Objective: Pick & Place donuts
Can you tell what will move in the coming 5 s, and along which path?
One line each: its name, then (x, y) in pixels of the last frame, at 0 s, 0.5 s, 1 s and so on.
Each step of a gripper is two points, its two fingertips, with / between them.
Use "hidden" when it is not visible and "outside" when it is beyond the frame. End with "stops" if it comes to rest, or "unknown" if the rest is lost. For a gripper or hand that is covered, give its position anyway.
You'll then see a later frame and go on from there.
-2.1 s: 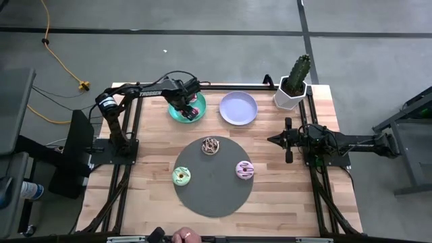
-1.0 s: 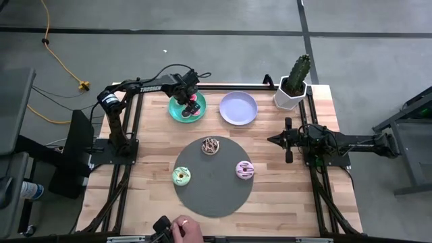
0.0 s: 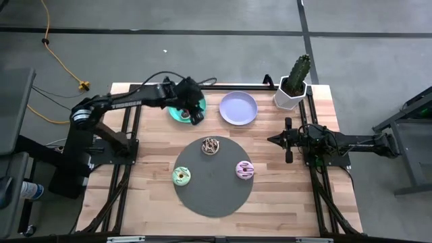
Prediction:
robot's left gripper: (199, 103)/(202, 108) (206, 131)/(206, 131) (185, 133)/(185, 133) (175, 139)/(175, 139) (172, 143)/(172, 143) (171, 142)/(171, 142) (172, 138)/(172, 138) stops

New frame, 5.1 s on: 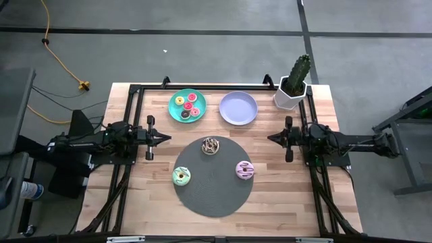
robot's right gripper: (267, 138)/(267, 138) (266, 133)/(266, 133) (257, 145)/(257, 145) (247, 150)/(247, 150) (250, 161)/(250, 160) (252, 170)/(252, 169) (245, 168)/(244, 163) (244, 167)/(246, 157) (245, 170)/(246, 159) stops

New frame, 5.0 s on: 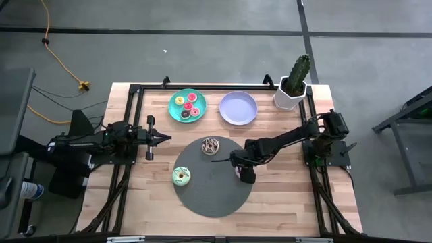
purple striped donut: (244, 170) (244, 170) (243, 171) (235, 153) (225, 131) (227, 103) (231, 101) (229, 104) stops
robot's right gripper: (243, 171)/(244, 160) (243, 170)/(244, 161) (243, 171)/(243, 164) (235, 167)/(236, 161) (223, 132)/(225, 126) (227, 102)/(230, 97) (227, 101)/(231, 99) (228, 104)/(232, 103) (228, 106)/(233, 105) (226, 106)/(234, 104) (229, 101)/(237, 99)

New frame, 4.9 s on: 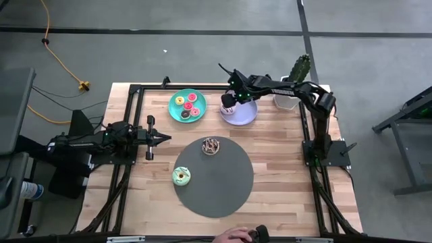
robot's right gripper: (229, 102)/(236, 100) (224, 104)/(231, 99) (212, 118)/(216, 110) (214, 140)/(212, 129) (218, 147)/(215, 137) (216, 151)/(212, 141) (214, 154)/(211, 144) (209, 155)/(208, 146) stops

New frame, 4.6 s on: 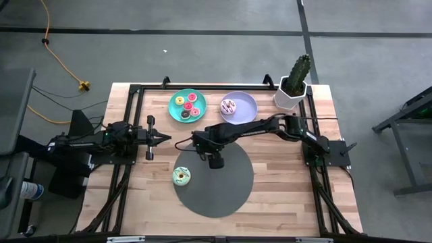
robot's right gripper: (211, 157)/(209, 148) (210, 158)/(209, 149) (211, 158)/(210, 150) (210, 157)/(210, 151) (209, 154)/(209, 148) (213, 145)/(213, 139) (220, 128)/(223, 124) (232, 118)/(235, 114) (235, 117)/(239, 114) (234, 120)/(238, 117) (233, 120)/(238, 115)

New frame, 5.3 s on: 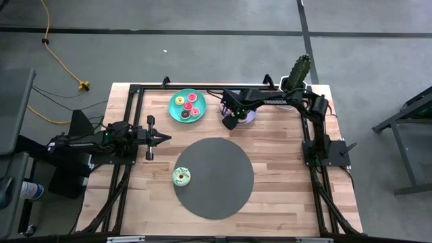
robot's right gripper: (232, 121)/(238, 114) (233, 117)/(240, 110) (230, 119)/(234, 108) (229, 156)/(226, 143) (207, 176)/(201, 164) (190, 184)/(185, 172) (186, 190)/(181, 179) (186, 188)/(181, 177) (184, 189)/(180, 177) stops

